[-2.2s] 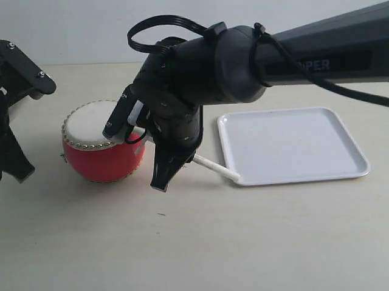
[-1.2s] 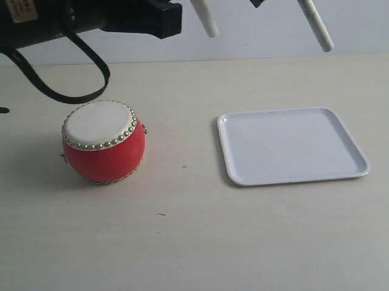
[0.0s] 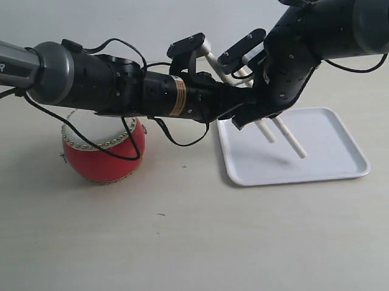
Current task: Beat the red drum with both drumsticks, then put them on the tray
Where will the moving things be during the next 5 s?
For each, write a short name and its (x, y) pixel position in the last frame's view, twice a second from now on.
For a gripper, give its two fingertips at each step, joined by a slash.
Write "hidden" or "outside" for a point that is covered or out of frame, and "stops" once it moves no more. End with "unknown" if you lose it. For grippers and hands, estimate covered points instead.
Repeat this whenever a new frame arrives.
white wooden drumstick: (238, 95) (241, 117) (236, 129) (243, 138) stops
white wooden drumstick: (269, 112) (272, 132) (266, 142) stops
robot's left gripper: (239, 107)/(247, 107) (241, 127)/(249, 126) (233, 136)/(239, 134) (231, 139)/(244, 134) (229, 138)/(243, 133) (249, 98)/(259, 92) (269, 56)/(270, 55) outside outside outside outside
robot's right gripper: (266, 113)/(273, 108) (266, 131)/(272, 125) (261, 142)/(267, 137) (258, 145)/(272, 134) (256, 140)/(270, 129) (256, 82)/(272, 73) (289, 50)/(289, 49) outside outside outside outside

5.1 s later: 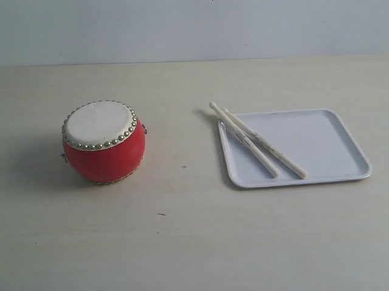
robot's left gripper: outside outside (6, 218)/(6, 218) (3, 213)/(3, 213) (3, 213)/(3, 213) (3, 213)/(3, 213) outside outside outside outside outside
robot's right gripper: outside outside (385, 183)/(385, 183) (379, 191)/(379, 191) stops

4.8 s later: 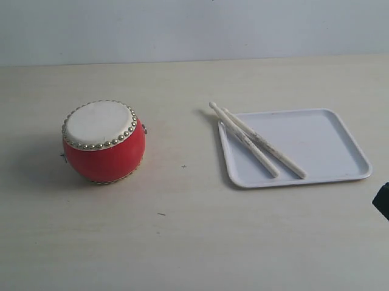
robot's right gripper: (378, 192)/(378, 192) (378, 192)/(378, 192) (378, 192)/(378, 192) (378, 192)/(378, 192) (378, 192)/(378, 192) (378, 192)/(378, 192) (378, 192)/(378, 192) (377, 193)/(378, 193) (379, 192)/(379, 192) outside outside

